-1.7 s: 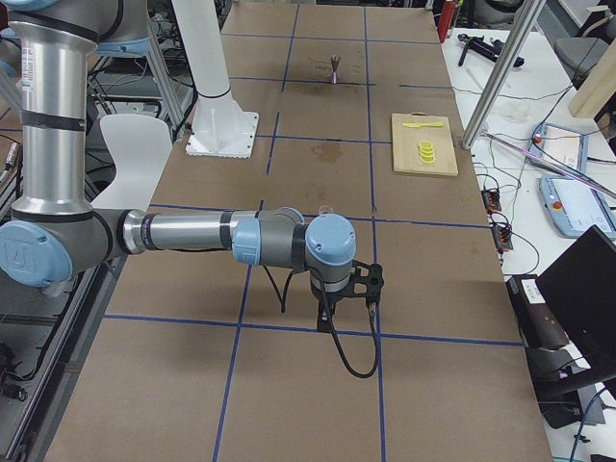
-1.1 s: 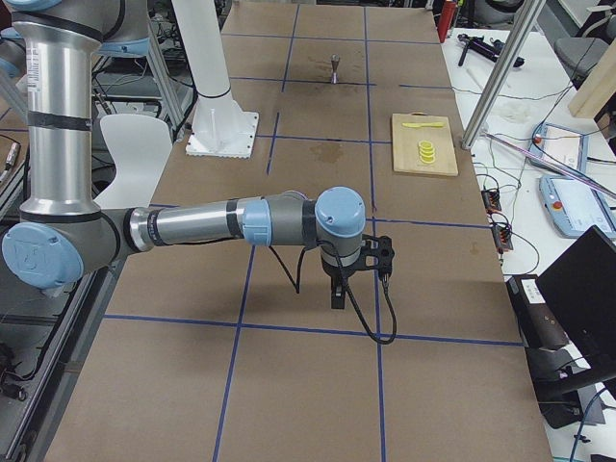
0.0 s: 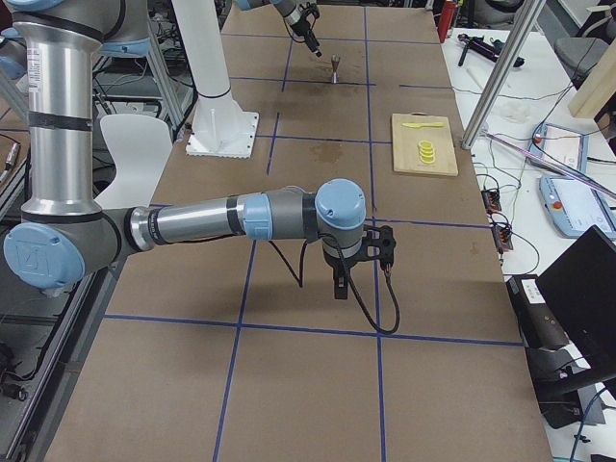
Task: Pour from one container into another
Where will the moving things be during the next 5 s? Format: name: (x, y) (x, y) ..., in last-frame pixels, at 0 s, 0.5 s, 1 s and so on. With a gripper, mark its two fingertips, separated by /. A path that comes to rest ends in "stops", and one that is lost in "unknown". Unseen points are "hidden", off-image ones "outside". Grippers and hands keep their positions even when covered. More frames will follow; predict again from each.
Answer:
robot's left gripper: (319, 50)/(320, 59) (327, 59)/(331, 70) (333, 64)/(338, 75) (336, 67)/(341, 77) (337, 68)/(341, 77) (338, 70)/(342, 77) (339, 72)/(341, 77) (339, 73)/(340, 77) (339, 70)/(341, 72) (342, 70)/(342, 72) (343, 80)/(342, 82)
robot's right gripper: (343, 257)/(342, 292) (345, 256)/(344, 291) (345, 255)/(345, 289) (346, 255)/(345, 289) (346, 255)/(345, 289) (345, 255)/(345, 290) (345, 256)/(345, 290) (345, 256)/(344, 291) (344, 256)/(343, 291) (346, 248)/(346, 283) (347, 208)/(346, 238)

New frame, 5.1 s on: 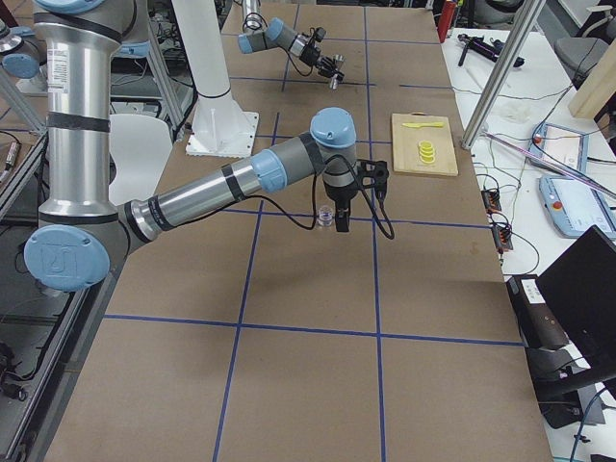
robot's left gripper: (343, 80)/(343, 82) (343, 86)/(341, 88) (344, 91)/(342, 93) stops
robot's right gripper: (347, 201)/(346, 231) (341, 178)/(338, 202) (327, 169)/(324, 190) (319, 192)/(318, 212) (322, 201)/(322, 221) (324, 205)/(324, 224) (326, 206)/(325, 225) (326, 209)/(326, 227) stops

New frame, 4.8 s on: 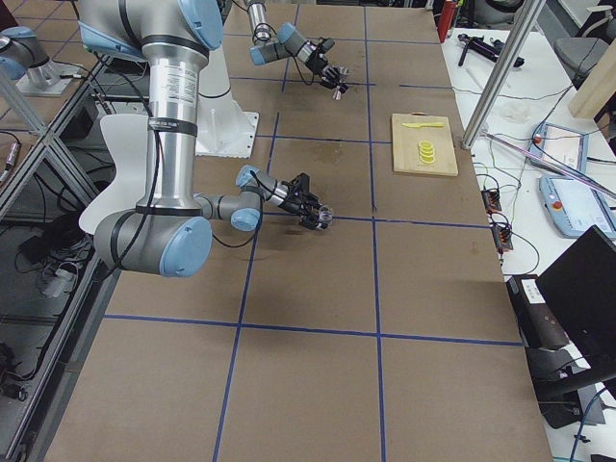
metal jigger: (340, 84) (340, 83) (340, 83) (341, 83) (337, 88) (332, 94) (329, 101) (327, 109) (325, 113) stops
small clear glass cup: (325, 216) (327, 211) (329, 206) (331, 202) (334, 177) (338, 149) (340, 127) (341, 115) (346, 107) stops
robot's left gripper: (347, 93)/(345, 95) (347, 93)/(345, 95) (347, 93)/(345, 95) (347, 92)/(345, 95) (343, 97)/(340, 100) (337, 103)/(335, 105) (332, 111)/(329, 113) (332, 120)/(328, 122) (331, 125)/(328, 126) stops
robot's right gripper: (327, 213)/(327, 228) (328, 214)/(328, 227) (328, 214)/(328, 224) (332, 204)/(333, 214) (336, 182)/(338, 192) (339, 148)/(344, 155) (338, 131)/(346, 136) (338, 118)/(347, 121) (344, 112)/(353, 114) stops

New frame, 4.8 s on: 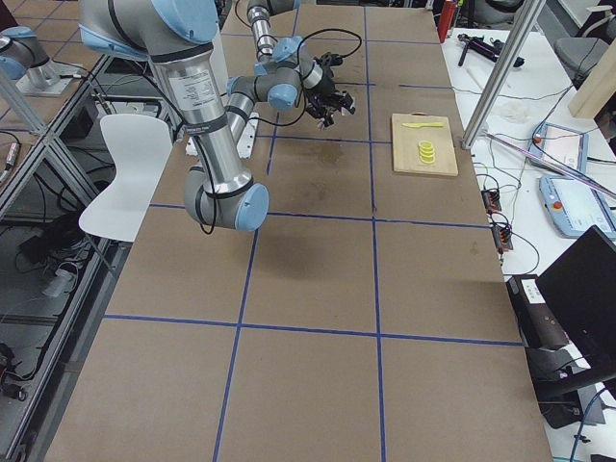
robot's right gripper: (345, 112)/(354, 113) (343, 112)/(352, 112) (341, 112)/(350, 110) (339, 112)/(349, 109) (339, 110)/(348, 106) (340, 106)/(349, 101) stops

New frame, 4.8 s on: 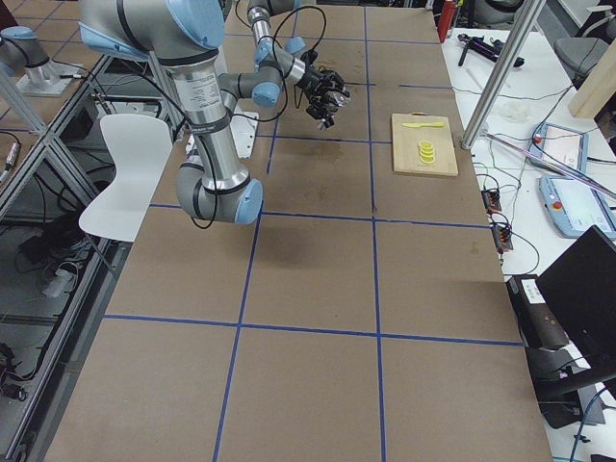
metal jigger: (325, 115) (325, 115) (326, 115) (327, 115) (328, 114) (330, 112) (333, 110) (343, 96) (348, 79) (350, 64) (349, 55)
small clear glass cup: (339, 98) (339, 98) (338, 98) (338, 98) (339, 97) (343, 95) (348, 93) (354, 111) (354, 135) (349, 158) (347, 175)
robot's left gripper: (332, 128)/(328, 130) (332, 129)/(329, 130) (332, 129)/(329, 131) (333, 129)/(330, 130) (335, 127)/(332, 129) (336, 126)/(332, 128) (339, 124)/(335, 126) (349, 111)/(345, 113) (356, 89)/(354, 91) (356, 72)/(354, 74) (359, 56)/(359, 58)
robot's right gripper: (341, 105)/(349, 97) (341, 105)/(349, 96) (341, 105)/(349, 96) (339, 102)/(347, 94) (339, 105)/(347, 98) (340, 101)/(348, 97) (348, 97)/(354, 98) (355, 114)/(359, 119) (357, 137)/(359, 146) (351, 163)/(349, 175) (352, 179)/(350, 190)

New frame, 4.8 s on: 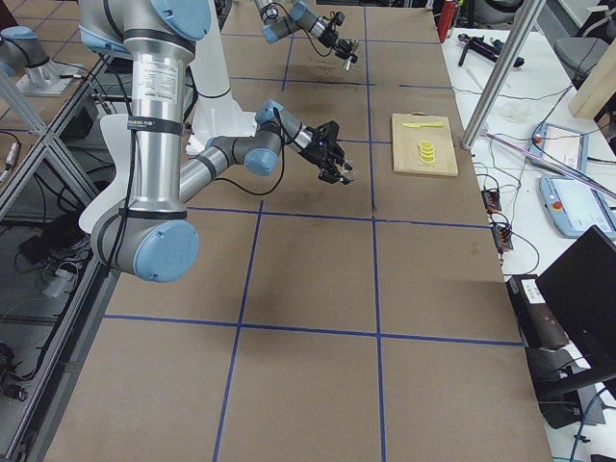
metal jigger: (350, 55) (347, 56) (344, 56) (342, 58) (339, 61) (337, 64) (335, 66) stops
small clear glass cup: (346, 172) (347, 178) (347, 184) (346, 188) (342, 192) (338, 196) (336, 198) (335, 199) stops
robot's left gripper: (356, 64)/(356, 66) (360, 51)/(360, 53) (352, 60)/(352, 62) (347, 66)/(347, 68) (343, 70)/(343, 72) (342, 71)/(342, 73) (342, 72)/(342, 74) (342, 72)/(342, 75) (342, 72)/(342, 75) (339, 70)/(339, 79) (333, 67)/(332, 77)
robot's right gripper: (351, 172)/(349, 184) (353, 186)/(351, 197) (352, 185)/(350, 197) (351, 185)/(349, 196) (348, 186)/(346, 198) (341, 195)/(340, 206) (339, 197)/(337, 209) (338, 198)/(337, 210) stops

